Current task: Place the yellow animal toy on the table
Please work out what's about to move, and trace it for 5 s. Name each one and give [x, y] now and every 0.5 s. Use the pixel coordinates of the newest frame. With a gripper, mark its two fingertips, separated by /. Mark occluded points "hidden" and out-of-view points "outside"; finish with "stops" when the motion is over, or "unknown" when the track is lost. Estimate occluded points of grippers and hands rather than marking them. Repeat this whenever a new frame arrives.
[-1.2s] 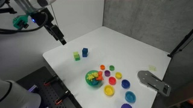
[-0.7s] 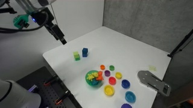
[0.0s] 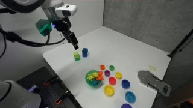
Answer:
yellow animal toy: [95, 75] [95, 75] [95, 75] [95, 75] [95, 75] [95, 75] [95, 71] [95, 66] [91, 59] [91, 60] [93, 64]
gripper: [76, 49]/[70, 43] [86, 58]/[81, 51] [91, 67]/[87, 59] [93, 74]/[90, 66] [94, 78]/[91, 70] [95, 79]/[93, 73] [97, 76]/[95, 73] [94, 68]/[93, 65] [91, 59]/[89, 57] [91, 61]/[89, 59] [94, 64]/[91, 63]

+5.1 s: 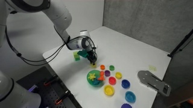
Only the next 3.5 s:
yellow animal toy: [93, 64] [93, 65] [89, 69] stops
gripper: [94, 65]/[92, 64] [95, 64]/[92, 62] [94, 62]/[88, 60] [93, 59]/[88, 56] [96, 56]/[91, 52] [98, 51]/[92, 46] [96, 41]/[90, 36] [94, 31]/[87, 26]

